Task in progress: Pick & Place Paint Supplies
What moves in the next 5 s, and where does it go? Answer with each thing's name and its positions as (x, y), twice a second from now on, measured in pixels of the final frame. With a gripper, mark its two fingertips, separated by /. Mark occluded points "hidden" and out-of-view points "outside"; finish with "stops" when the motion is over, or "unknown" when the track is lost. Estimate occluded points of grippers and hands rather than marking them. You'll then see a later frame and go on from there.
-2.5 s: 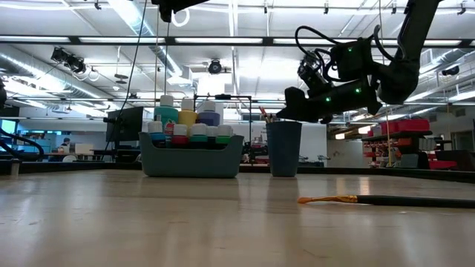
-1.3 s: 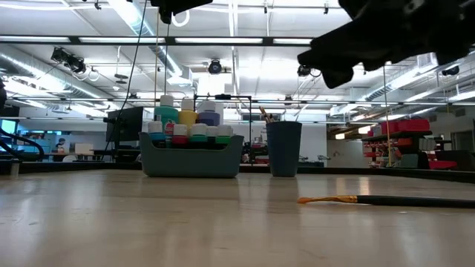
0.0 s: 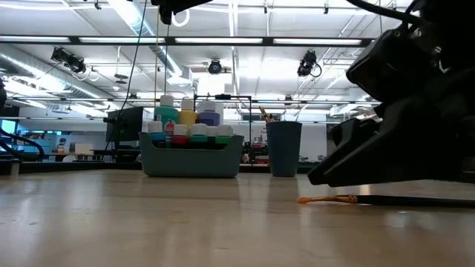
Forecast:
black paintbrush with orange bristles: (397, 201) (398, 200) (395, 199) (388, 196) (340, 126) (315, 85) (304, 50) (294, 13) (293, 2) (290, 6) (288, 16)
robot's left gripper: outside outside outside outside (211, 9)/outside (219, 14)/(219, 5) (240, 38)/(242, 30) (270, 28)/(275, 18) (277, 6)/outside (277, 14)/(282, 0) outside
robot's right gripper: (330, 182)/(313, 181) (337, 197)/(322, 194) (320, 216)/(315, 214) (309, 208)/(309, 208) (265, 126)/(265, 126) (262, 58)/(263, 58) outside outside outside outside outside

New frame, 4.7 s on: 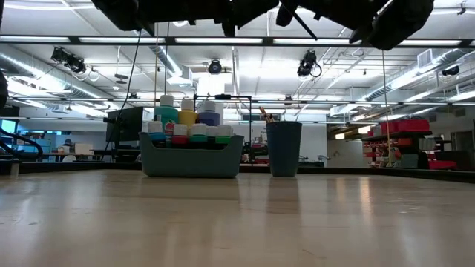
black paintbrush with orange bristles: (288, 10) (289, 20) (290, 28) (292, 33) (295, 37) (296, 35) (298, 31) (298, 30) (248, 116) (224, 169) (220, 177)
robot's left gripper: (277, 2)/outside outside (259, 17)/(261, 9) (252, 19)/(253, 11) (250, 22)/(250, 18) (248, 28)/(249, 24) (249, 22)/(250, 19) (250, 18)/(250, 18) (250, 21)/(250, 21) (246, 33)/(246, 33) (246, 34)/(246, 34)
robot's right gripper: outside outside outside (249, 5)/(249, 5) (249, 15)/(249, 15) (253, 17)/(253, 18) (253, 17)/(253, 17) (253, 14)/(253, 14) (253, 15)/(253, 18) (266, 72)/(265, 77) (264, 148)/(266, 148)

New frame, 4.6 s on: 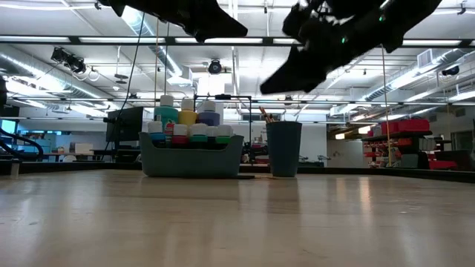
black paintbrush with orange bristles: (220, 177) (220, 177) (220, 177) (220, 177) (220, 178) (221, 179) (221, 179) (221, 178) (220, 177) (223, 139) (225, 92)
robot's left gripper: (246, 33)/(246, 32) (246, 35)/(246, 34) (246, 34)/(246, 34) (246, 34)/(246, 34) (245, 36)/(245, 35) (241, 47)/(241, 46) (236, 130)/(237, 125) (238, 180)/(241, 179) (237, 183)/(239, 184) (237, 185)/(238, 185) (248, 119)/(249, 118)
robot's right gripper: (262, 86)/(262, 90) (265, 159)/(267, 159) (264, 178)/(267, 177) (268, 184)/(268, 184) (272, 186)/(272, 186) (273, 186)/(273, 186) (272, 185)/(272, 185) (272, 180)/(272, 180) (270, 173)/(270, 173) (267, 164)/(267, 164) (287, 68)/(285, 70)

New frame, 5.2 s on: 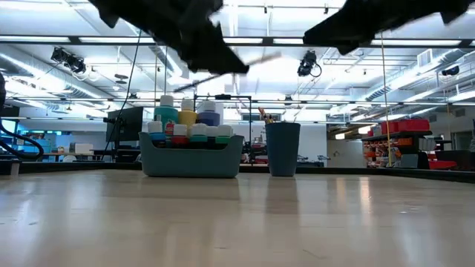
black paintbrush with orange bristles: (226, 73) (229, 50) (233, 28) (240, 20) (269, 41) (291, 99) (285, 130) (284, 137) stops
robot's left gripper: (247, 77)/(248, 76) (253, 9)/(254, 7) (253, 7)/(254, 5) (253, 9)/(254, 7) (241, 28)/(248, 24) (240, 29)/(248, 25) (240, 29)/(248, 25) (224, 8)/(233, 6) outside outside (114, 9)/(114, 8)
robot's right gripper: (304, 40)/(302, 43) (290, 10)/(288, 18) outside outside (269, 23)/(269, 24) (287, 82)/(287, 83) (281, 118)/(284, 119) (282, 80)/(286, 82) (314, 13)/(314, 14) (334, 17)/(334, 17) (359, 26)/(359, 26)

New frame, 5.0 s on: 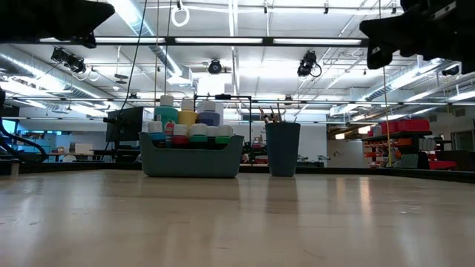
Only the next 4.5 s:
robot's left gripper: (114, 9)/(114, 8) (112, 18)/(112, 18) (110, 20)/(109, 20) (119, 35)/(118, 34) (121, 38)/(120, 37) stops
robot's right gripper: (359, 26)/(359, 26) (373, 41)/(373, 41) (374, 42)/(374, 42) (359, 72)/(359, 72) (358, 96)/(358, 97) stops

